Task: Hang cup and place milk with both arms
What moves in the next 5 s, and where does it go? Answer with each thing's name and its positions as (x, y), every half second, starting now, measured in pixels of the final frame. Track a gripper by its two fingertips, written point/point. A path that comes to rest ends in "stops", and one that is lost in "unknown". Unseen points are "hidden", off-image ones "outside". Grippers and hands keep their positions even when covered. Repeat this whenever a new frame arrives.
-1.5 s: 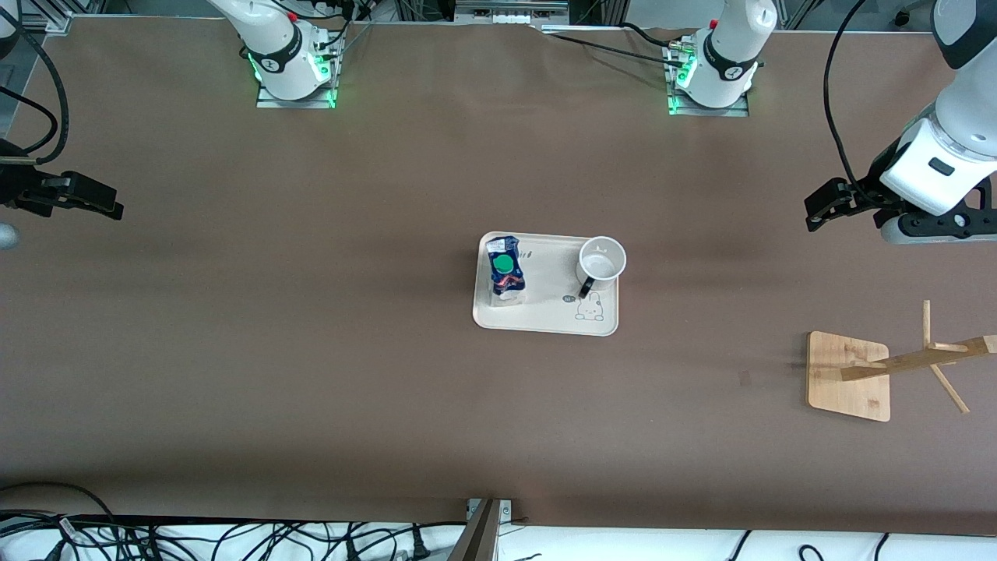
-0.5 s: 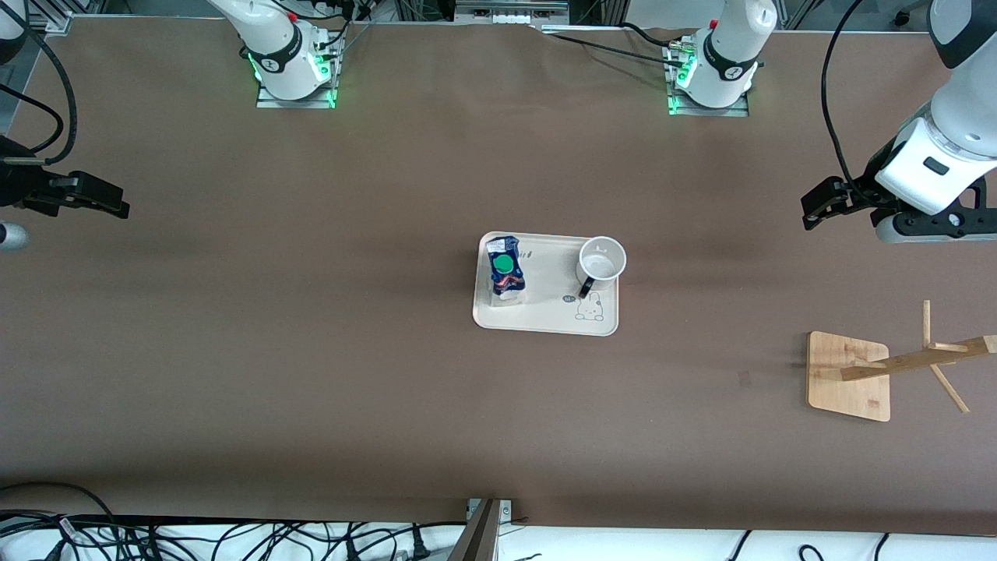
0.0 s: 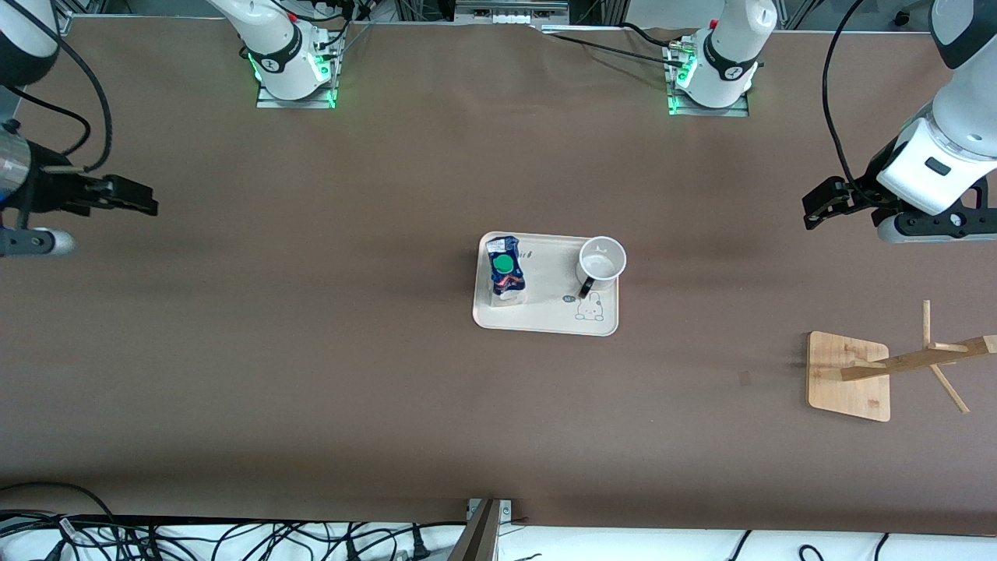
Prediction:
robot's right gripper: (92, 210)/(153, 210) (180, 266)/(230, 265) (276, 282)/(326, 283) (320, 284)/(369, 292) (404, 282)/(451, 292) (435, 266)/(484, 270) (457, 258)/(505, 258) (462, 257)/(510, 256) (467, 263)/(516, 261) (479, 272)/(526, 269) (478, 273)/(524, 271)

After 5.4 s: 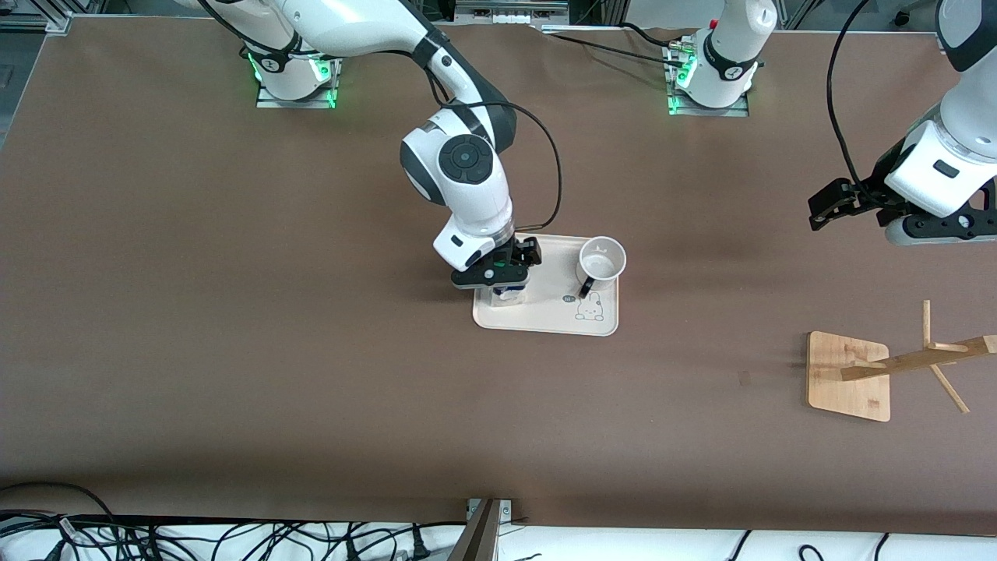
blue and white milk carton: (505, 270) (503, 272) (502, 274) (502, 277) (484, 276) (440, 280) (342, 283) (291, 282) (258, 281) (226, 279) (233, 284)
robot's left gripper: (815, 225)/(877, 221) (814, 225)/(876, 222) (814, 228)/(876, 225) (785, 259)/(842, 256) (744, 277)/(794, 275) (691, 276)/(737, 280) (608, 261)/(650, 274) (567, 234)/(607, 253) (563, 238)/(600, 256) (571, 244)/(593, 254) (589, 253)/(592, 254)
robot's right gripper: (480, 274)/(525, 272) (491, 276)/(518, 275) (495, 279)/(511, 278) (496, 279)/(513, 278) (483, 262)/(501, 261) (429, 255)/(449, 255) (334, 268)/(354, 270) (223, 258)/(244, 261) (178, 262)/(198, 262) (187, 273)/(204, 273) (211, 281)/(228, 281)

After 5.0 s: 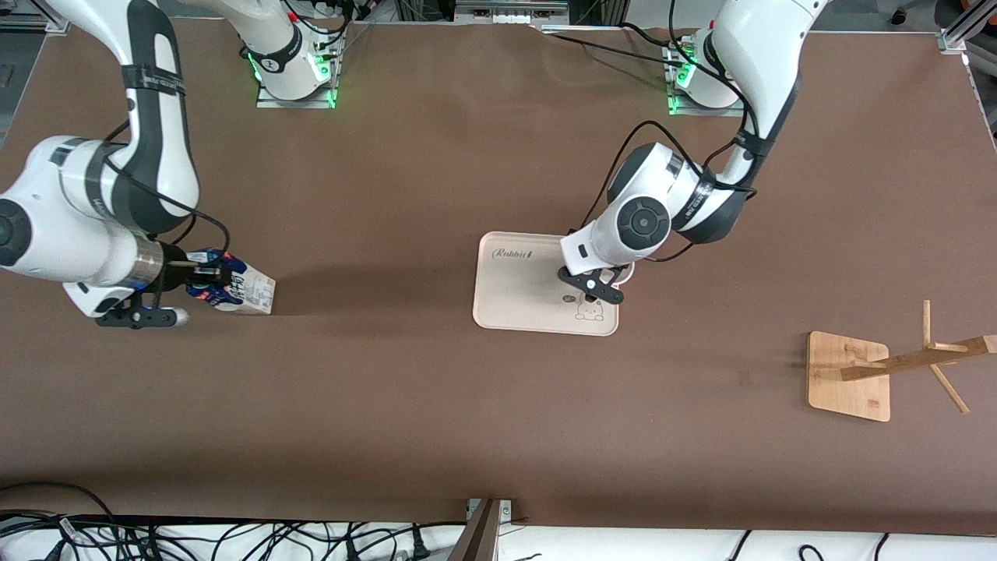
blue and white milk carton: (232, 284) (245, 285) (249, 288) stops
white smiley cup: (608, 266) hidden hidden (836, 298) (888, 313) (900, 322) (907, 328) (909, 330) (910, 342) (910, 360) (912, 356)
robot's left gripper: (588, 253)/(591, 254) (657, 275)/(661, 276) (756, 276)/(759, 277) (815, 280)/(819, 280) (875, 302)/(879, 302) (889, 312)/(893, 313) (902, 310)/(906, 311) (913, 309)/(918, 310) (894, 309)/(934, 321) (817, 301)/(870, 313) (780, 265)/(836, 273)
robot's right gripper: (209, 280)/(226, 281) (224, 281)/(240, 281) (227, 283)/(248, 283) (210, 283)/(254, 282) (156, 267)/(205, 265) (82, 254)/(141, 255) (41, 244)/(102, 249) (6, 234)/(74, 239) (33, 241)/(96, 241) (4, 225)/(72, 220) (8, 219)/(78, 214)

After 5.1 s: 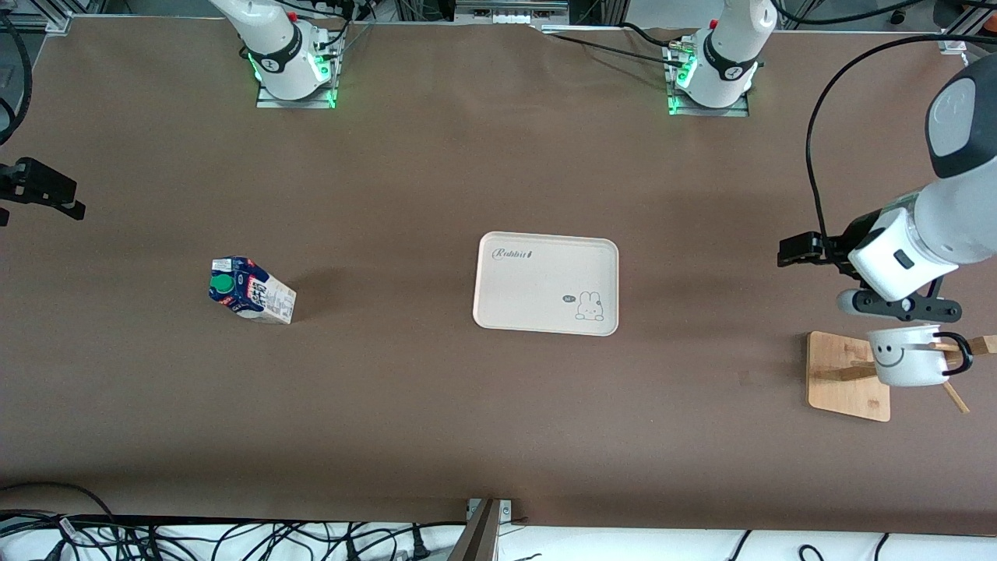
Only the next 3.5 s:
robot's left gripper: (781, 260)/(838, 266) (784, 234)/(839, 237) (827, 247)/(887, 248) (822, 240)/(882, 242) (819, 236)/(878, 237) (815, 231)/(873, 232) (831, 233)/(891, 234) (827, 235)/(887, 236)
robot's right gripper: (9, 219)/(79, 214) (12, 212)/(83, 207) (17, 197)/(88, 194) (34, 198)/(101, 197) stops

